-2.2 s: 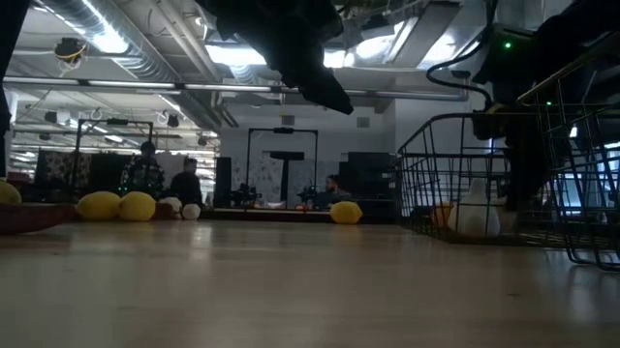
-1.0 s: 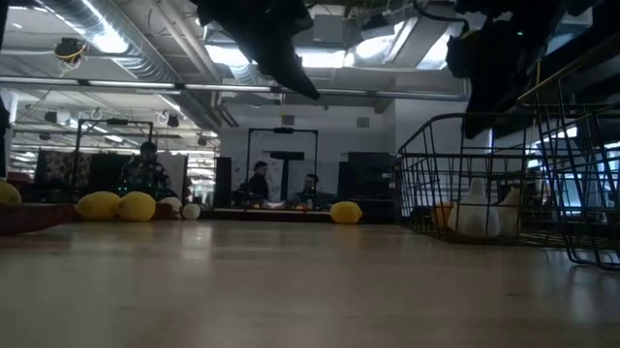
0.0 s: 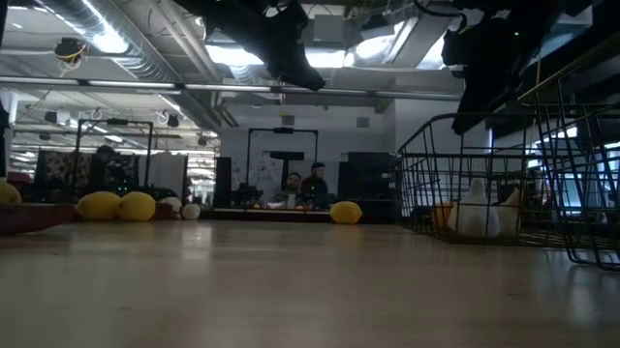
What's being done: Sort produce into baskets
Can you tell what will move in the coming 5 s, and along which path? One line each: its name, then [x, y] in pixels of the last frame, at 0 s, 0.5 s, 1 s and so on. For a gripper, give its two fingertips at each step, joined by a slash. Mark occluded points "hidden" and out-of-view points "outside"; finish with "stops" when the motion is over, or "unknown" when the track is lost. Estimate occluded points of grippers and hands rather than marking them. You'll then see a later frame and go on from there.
robot's left gripper: [319, 88]/[323, 84] [320, 109]/[323, 109] [320, 112]/[326, 113] [318, 121]/[325, 122] [318, 156]/[325, 162] [335, 176]/[340, 180] [345, 187]/[350, 190] [340, 207]/[344, 206] [344, 203]/[347, 202] [338, 211]/[342, 210] [340, 211]/[343, 209]
robot's right gripper: [454, 128]/[456, 133] [446, 123]/[448, 128] [445, 124]/[447, 128] [445, 124]/[447, 128] [443, 122]/[445, 127] [443, 122]/[445, 127] [442, 122]/[444, 126] [435, 118]/[437, 122] stops

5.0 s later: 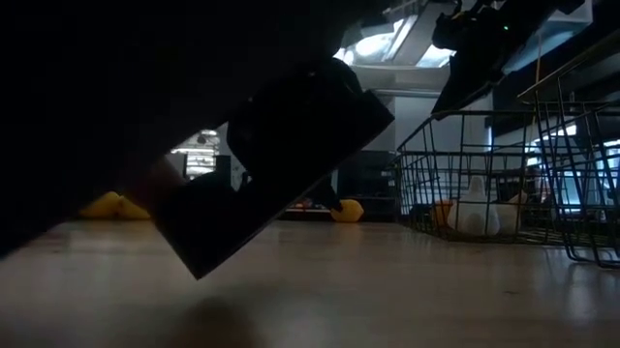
yellow lemon: [347, 211] [350, 211] [345, 211] [331, 212] [316, 213] [316, 213] [316, 213] [314, 213] [316, 208] [331, 177] [348, 130]
robot's left gripper: [340, 211]/[343, 209] [340, 211]/[342, 210] [337, 212]/[338, 211] [316, 202]/[317, 201] [314, 185]/[315, 183] [332, 186]/[332, 189] [314, 191]/[329, 192] [306, 206]/[321, 207] [309, 212]/[317, 215] [328, 170]/[333, 172] [347, 133]/[349, 131]
robot's right gripper: [434, 117]/[436, 121] [434, 117]/[436, 121] [434, 117]/[436, 121] [434, 117]/[436, 121] [434, 117]/[436, 121] [434, 117]/[436, 121] [434, 117]/[436, 121] [434, 117]/[436, 121] [431, 115]/[433, 119] [418, 103]/[422, 109] [398, 82]/[406, 96]

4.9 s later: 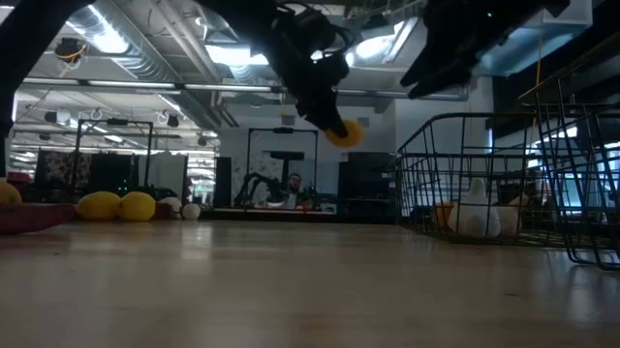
yellow lemon: [344, 133] [366, 114] [369, 111] [372, 108] [388, 108] [406, 110] [424, 111] [427, 140] [424, 168] [426, 187] [432, 196]
robot's left gripper: [341, 136]/[345, 135] [364, 122]/[362, 114] [371, 110]/[370, 106] [370, 111]/[369, 108] [372, 111]/[371, 105] [369, 116]/[369, 108] [369, 120]/[369, 112] [369, 120]/[369, 112] [369, 120]/[370, 111] [370, 119]/[371, 110] [372, 124]/[373, 117]
robot's right gripper: [401, 84]/[409, 97] [390, 86]/[391, 102] [377, 91]/[376, 110] [377, 101]/[376, 110] [378, 102]/[377, 111] [408, 85]/[410, 90] [425, 103]/[433, 107] [424, 140]/[434, 144] [421, 167]/[432, 171] [423, 186]/[435, 189] [429, 187]/[442, 192]

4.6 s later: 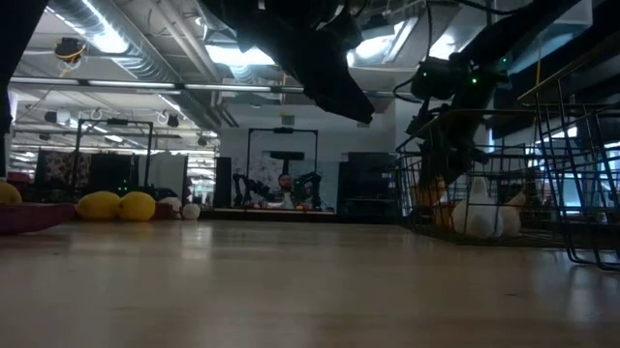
yellow lemon: [427, 190] [433, 197] [439, 205] [436, 209] [431, 213] stops
robot's left gripper: [370, 119]/[371, 110] [372, 127]/[373, 119] [373, 130]/[374, 122] [373, 130]/[374, 122] [369, 125]/[372, 117] [308, 89]/[312, 83] [243, 76]/[250, 72] [214, 88]/[227, 91] [206, 134]/[220, 139] [196, 177]/[211, 182] [198, 196]/[213, 202]
robot's right gripper: [424, 187]/[436, 190] [431, 188]/[444, 192] [434, 193]/[447, 195] [430, 193]/[450, 195] [426, 166]/[445, 171] [415, 113]/[427, 121] [409, 96]/[425, 100] [415, 109]/[430, 110] [418, 114]/[433, 114] stops

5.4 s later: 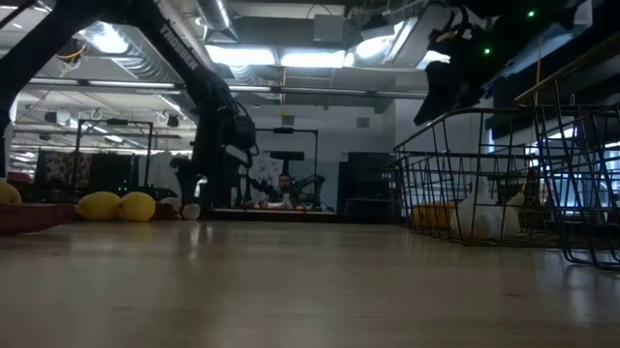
small white garlic bulb: [191, 212] [190, 212] [194, 208] [212, 187] [230, 166] [265, 119] [304, 67] [314, 45] [315, 45] [318, 42] [317, 41]
robot's left gripper: [190, 205]/[204, 212] [183, 206]/[197, 213] [190, 209]/[196, 213] [198, 210]/[203, 213] [227, 173]/[232, 175] [278, 106]/[280, 103] [309, 65]/[304, 57] [318, 44]/[310, 36] [318, 44]/[311, 35] [322, 40]/[314, 31] [322, 40]/[314, 31]
robot's right gripper: [416, 122]/[431, 121] [416, 124]/[431, 123] [416, 124]/[431, 123] [416, 124]/[431, 123] [415, 125]/[429, 125] [407, 119]/[420, 123] [380, 85]/[386, 99] [346, 44]/[343, 69] [336, 27]/[328, 53] [335, 30]/[330, 44] [331, 40]/[331, 41]

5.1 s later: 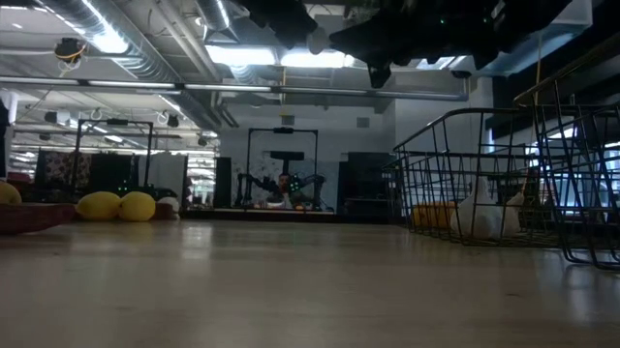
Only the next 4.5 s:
small white garlic bulb: [317, 41] [317, 42] [360, 56] [424, 104] [438, 146] [452, 187] [453, 203] [452, 213] [451, 223] [450, 225]
robot's left gripper: [321, 41]/[314, 31] [325, 41]/[316, 24] [303, 57]/[290, 39] [304, 56]/[290, 39] [305, 55]/[291, 38] [305, 56]/[291, 39] [305, 56]/[291, 39] [305, 56]/[291, 39] [304, 56]/[292, 38] [268, 90]/[258, 77]
robot's right gripper: [331, 40]/[331, 41] [332, 44]/[332, 45] [376, 57]/[376, 57] [437, 101]/[436, 101] [457, 144]/[457, 144] [460, 181]/[460, 181] [462, 202]/[462, 202] [464, 209]/[464, 209] [459, 191]/[460, 191] [440, 151]/[441, 153]

